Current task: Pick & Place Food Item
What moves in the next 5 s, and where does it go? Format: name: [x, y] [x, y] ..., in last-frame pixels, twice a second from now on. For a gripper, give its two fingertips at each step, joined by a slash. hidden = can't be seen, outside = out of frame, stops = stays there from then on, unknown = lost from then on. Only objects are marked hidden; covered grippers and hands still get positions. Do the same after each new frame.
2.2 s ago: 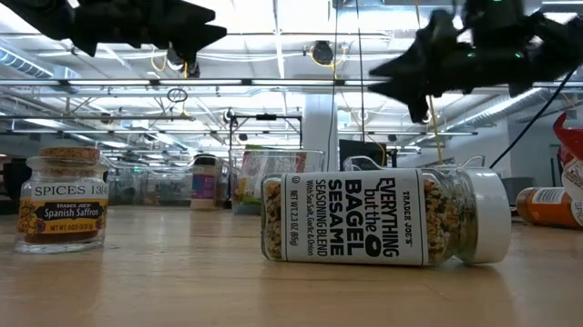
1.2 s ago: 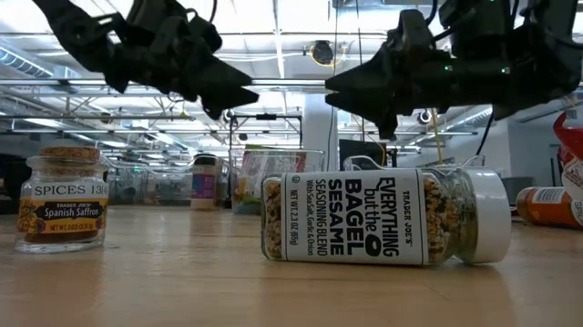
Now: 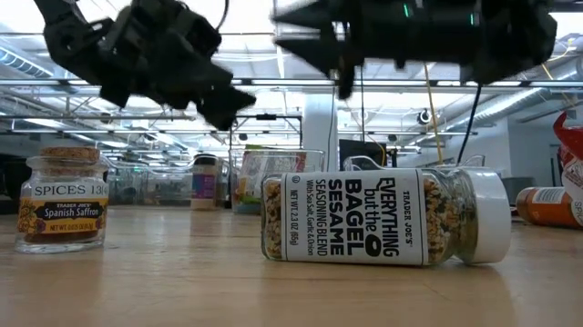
robot's left gripper: [255, 96]/[231, 74] [238, 42]/[215, 20] [230, 17]/[216, 3] [240, 19]/[228, 9] [237, 16]/[219, 5] [237, 38]/[221, 27] [216, 76]/[196, 55] [133, 52]/[86, 13] [123, 89]/[61, 58] [104, 131]/[36, 113] [105, 161]/[38, 149]
robot's right gripper: [272, 21]/[275, 40] outside/[240, 16] [250, 71]/[257, 83] [279, 75]/[293, 105] [282, 82]/[298, 112] [275, 86]/[293, 109] [285, 92]/[295, 107] [288, 77]/[298, 101] [290, 82]/[301, 113] [292, 104]/[305, 130] [302, 111]/[313, 137]

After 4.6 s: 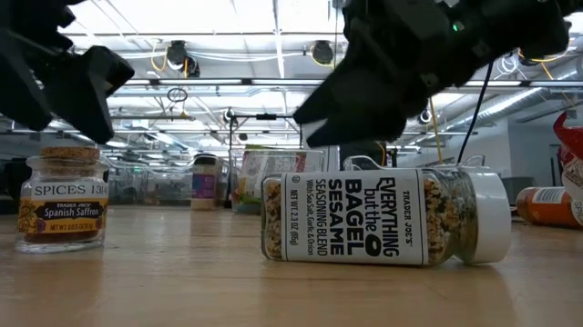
saffron jar with cork lid: [64, 201] [67, 200] [81, 199] [111, 148] [144, 106] [170, 100] [165, 117] [161, 134] [167, 154] [176, 176] [170, 177]
robot's left gripper: [108, 138]/[45, 122] [105, 179]/[36, 171] [118, 199]/[64, 196] [129, 174]/[85, 165] [164, 86]/[149, 72] [175, 105]/[177, 102] [165, 120]/[174, 119] [158, 131]/[171, 131] [171, 161]/[185, 161] [174, 178]/[188, 178] [173, 184]/[187, 185]
robot's right gripper: [297, 115]/[310, 138] [304, 114]/[315, 140] [305, 113]/[316, 140] [305, 115]/[316, 141] [304, 112]/[315, 139] [302, 107]/[314, 135] stops

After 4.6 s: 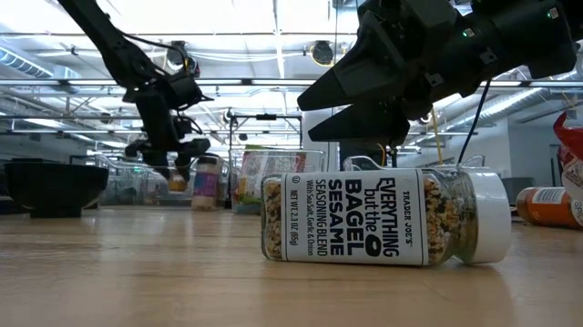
saffron jar with cork lid: [178, 180] [167, 177] [157, 174] [152, 173] [152, 177] [157, 179] [166, 183] [169, 190] stops
robot's left gripper: [174, 180]/[188, 181] [172, 185]/[186, 185] [159, 174]/[173, 175] [144, 172]/[160, 173] [148, 178]/[163, 178] [155, 178]/[170, 177] [163, 184]/[178, 183] [164, 192]/[179, 191] [165, 192]/[182, 191] [165, 187]/[185, 186] [180, 147]/[197, 140]

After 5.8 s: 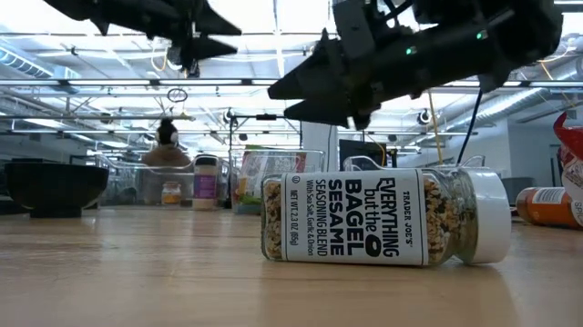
robot's left gripper: [239, 51]/[243, 33] [266, 28]/[261, 2] outside [302, 20]/outside [309, 67]/[297, 50] [295, 35]/[278, 14] outside [244, 18]/outside [166, 34]/[142, 2] [125, 89]/[92, 56] [191, 85]/[153, 70]
robot's right gripper: [272, 95]/[288, 114] [271, 156]/[295, 163] [297, 61]/[323, 67] [328, 49]/[345, 66] [317, 84]/[332, 93] [346, 49]/[353, 65] [443, 119]/[447, 128] [490, 151]/[490, 152] [447, 136]/[446, 141] [390, 120]/[388, 132] [337, 135]/[342, 148]

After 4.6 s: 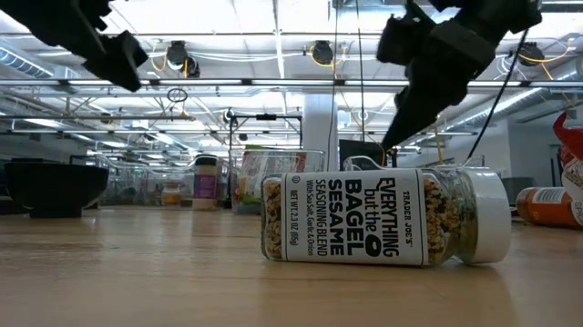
robot's left gripper: [139, 89]/[103, 60] [192, 92]/[151, 80] [219, 115]/[180, 118] [230, 114]/[190, 119] [233, 113]/[195, 117] [233, 113]/[197, 116] [242, 102]/[211, 97] [273, 82]/[260, 70] [285, 97]/[269, 81] [287, 99]/[277, 90] [288, 97]/[280, 90]
robot's right gripper: [389, 133]/[384, 143] [329, 130]/[336, 146] [291, 128]/[316, 153] [276, 162]/[307, 186] [323, 208]/[348, 214] [360, 230]/[376, 226] [344, 195]/[353, 192] [282, 126]/[292, 127] [280, 124]/[290, 125] stops

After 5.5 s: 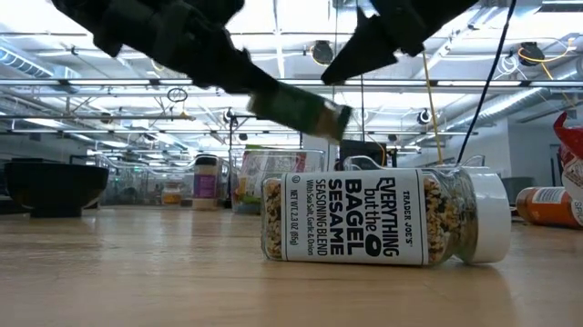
green-label spice jar: [300, 111] hidden hidden hidden [296, 1] [303, 2] hidden hidden hidden [305, 35] [299, 47]
robot's left gripper: [285, 87]/[278, 82] outside outside outside outside [299, 7]/outside [297, 38]/[290, 21] [297, 85]/[291, 73] [286, 58]/[283, 47] [275, 46]/[266, 34] [287, 58]/[280, 47]
robot's right gripper: [327, 82]/[336, 79] [353, 56]/[363, 65] [315, 13]/[315, 37] outside outside outside outside/[309, 3] outside [304, 16]/[310, 28] [301, 37]/[307, 50] [290, 51]/[295, 62]

